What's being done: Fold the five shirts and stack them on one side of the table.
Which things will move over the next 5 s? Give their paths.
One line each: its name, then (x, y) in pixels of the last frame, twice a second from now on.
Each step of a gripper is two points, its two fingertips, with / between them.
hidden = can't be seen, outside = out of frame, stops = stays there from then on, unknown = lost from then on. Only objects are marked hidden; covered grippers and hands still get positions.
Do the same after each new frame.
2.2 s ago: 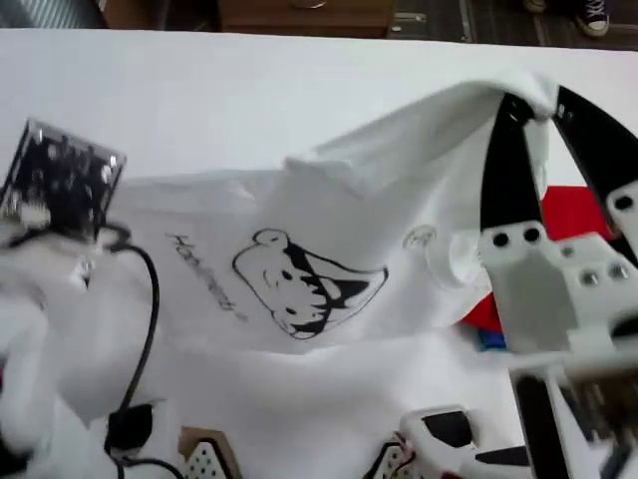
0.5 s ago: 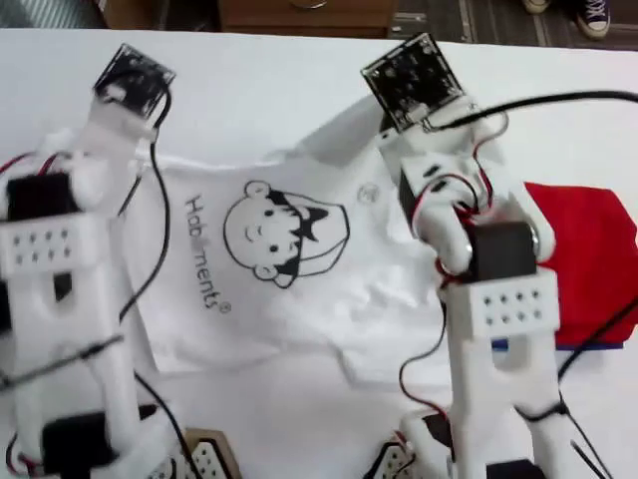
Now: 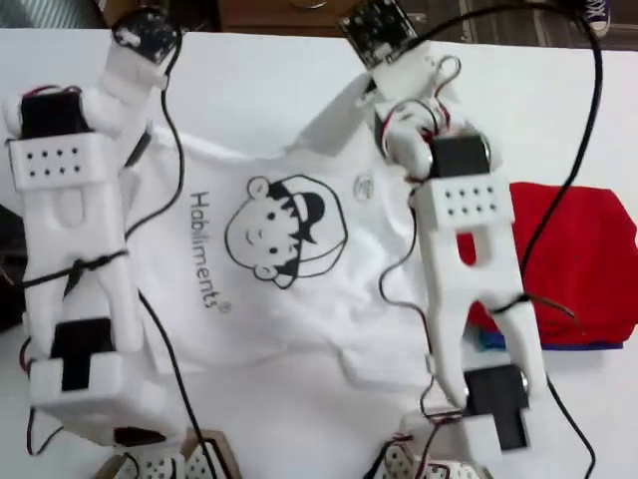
white printed T-shirt: (291, 257) (291, 269) (294, 284) (296, 290) (298, 295) (300, 297) (302, 297) (302, 297) (300, 294) (301, 286) (301, 280)
left gripper: (142, 140)/(152, 146) (145, 174)/(154, 181) (153, 261)/(161, 268) (159, 295)/(168, 302) (166, 329)/(174, 335) (169, 347)/(181, 367) (166, 342)/(185, 378) (153, 295)/(176, 318) (163, 282)/(182, 309) (163, 262)/(176, 285) (162, 252)/(172, 269)
right gripper: (377, 100)/(390, 97) (381, 134)/(394, 131) (391, 180)/(403, 177) (395, 225)/(407, 222) (400, 271)/(412, 267) (402, 298)/(419, 291) (409, 302)/(433, 293) (428, 267)/(452, 260) (405, 231)/(427, 225) (401, 211)/(420, 207) (405, 207)/(423, 203)

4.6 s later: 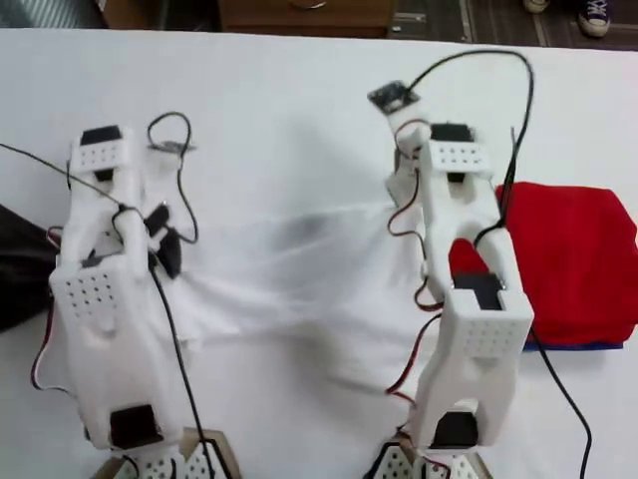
white printed T-shirt: (301, 284) (301, 279) (301, 278) (299, 277) (296, 277) (294, 277) stops
left gripper: (162, 257)/(174, 279) (162, 250)/(171, 266) (155, 243)/(164, 258) (142, 205)/(155, 219) (135, 251)/(151, 264) (134, 295)/(154, 306) (133, 301)/(154, 309) (133, 298)/(154, 306) stops
right gripper: (401, 208)/(420, 204) (406, 207)/(424, 203) (430, 201)/(448, 198) (429, 185)/(449, 183) (403, 266)/(424, 258) (368, 350)/(388, 334) (345, 372)/(363, 353) (331, 369)/(348, 350) (318, 367)/(333, 348) stops

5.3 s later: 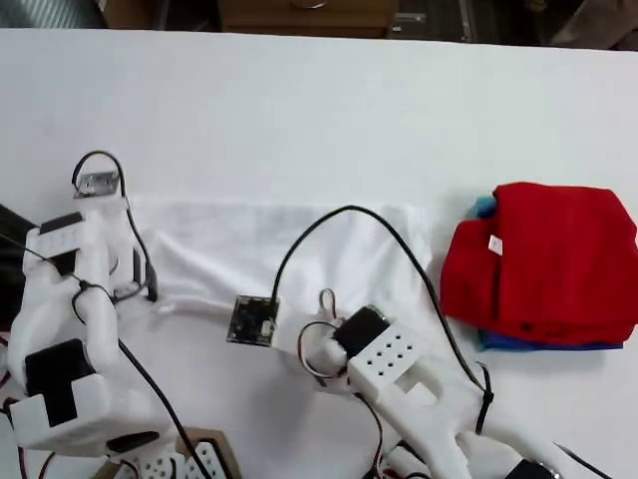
white printed T-shirt: (291, 276) (291, 276) (291, 276) (291, 276) (286, 270) (282, 264) stops
right gripper: (321, 364)/(336, 345) (314, 391)/(327, 375) (302, 388)/(309, 380) (297, 372)/(304, 364) (298, 313)/(305, 306) (314, 274)/(323, 268) (325, 250)/(334, 244) (334, 228)/(343, 223) (343, 239)/(360, 230) (359, 250)/(378, 240) (364, 252)/(376, 245)

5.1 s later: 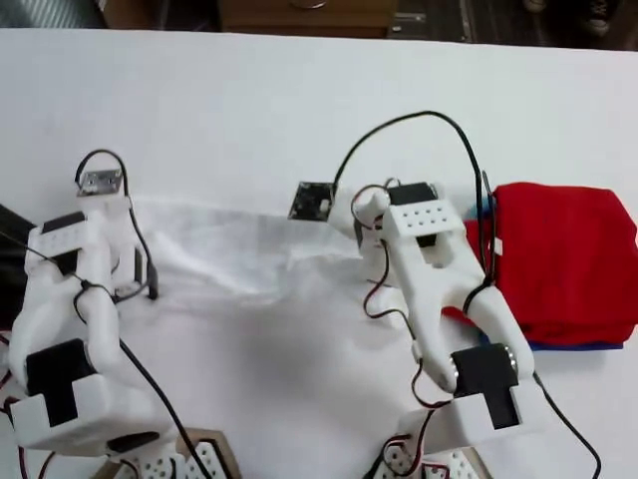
white printed T-shirt: (279, 261) (277, 261) (277, 261) (277, 262) (275, 263) (275, 263) (274, 264) (272, 264) (271, 264) (267, 265) (257, 266)
left gripper: (136, 292)/(154, 299) (136, 292)/(154, 299) (136, 292)/(154, 299) (136, 292)/(154, 299) (133, 287)/(152, 294) (118, 258)/(143, 265) (117, 260)/(149, 263) (115, 271)/(153, 273) (122, 265)/(152, 270) (125, 260)/(146, 268) (112, 258)/(126, 265)
right gripper: (364, 252)/(375, 246) (361, 232)/(371, 227) (359, 225)/(370, 219) (355, 226)/(374, 215) (335, 271)/(354, 258) (357, 272)/(380, 257) (394, 283)/(419, 266) (401, 289)/(427, 270) (401, 289)/(427, 270) (411, 288)/(438, 271) (465, 283)/(495, 274)

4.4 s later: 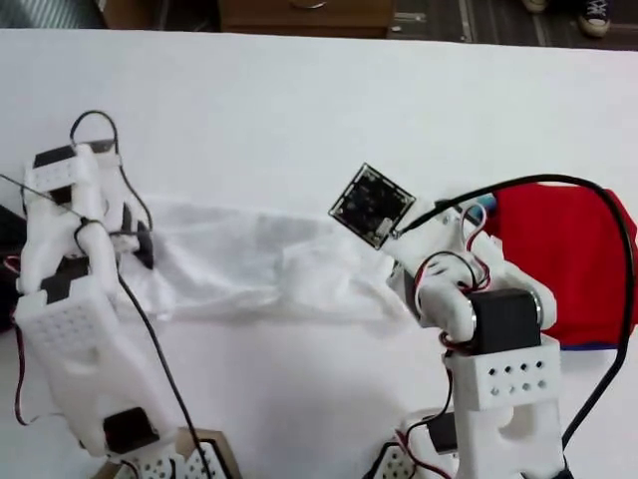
white printed T-shirt: (269, 264) (259, 266) (249, 267) (284, 261) (309, 261) (311, 265) stops
left gripper: (128, 260)/(151, 268) (115, 258)/(130, 266) (102, 256)/(110, 263) (231, 220)/(240, 226) (337, 243)/(346, 249) (348, 251)/(357, 256) (361, 258)/(370, 264) (351, 242)/(367, 253) (242, 221)/(268, 233) (79, 209)/(111, 215) (11, 205)/(45, 208)
right gripper: (401, 289)/(427, 270) (455, 284)/(484, 273) (508, 279)/(541, 276) (613, 324)/(634, 341) outside outside outside (619, 329)/(636, 347) (524, 312)/(541, 321) (366, 284)/(382, 278) (313, 251)/(329, 241)

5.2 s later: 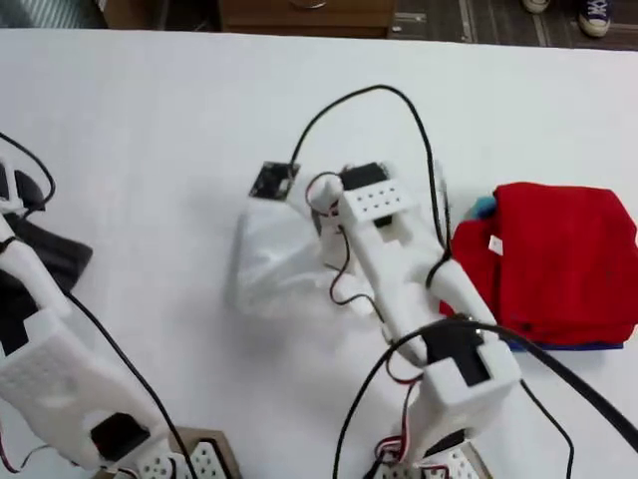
left gripper: (9, 206)/(43, 209) (9, 206)/(43, 209) (14, 212)/(50, 216) (20, 219)/(57, 224) (22, 222)/(60, 228) (22, 222)/(60, 228) (19, 218)/(57, 224) (14, 211)/(52, 216) stops
right gripper: (320, 237)/(335, 228) (314, 252)/(329, 243) (318, 253)/(333, 244) (322, 254)/(337, 245) (326, 256)/(341, 247) (330, 258)/(345, 249) (338, 288)/(353, 279) (346, 275)/(361, 265) (320, 242)/(334, 233) (317, 255)/(331, 245) (315, 267)/(329, 257)

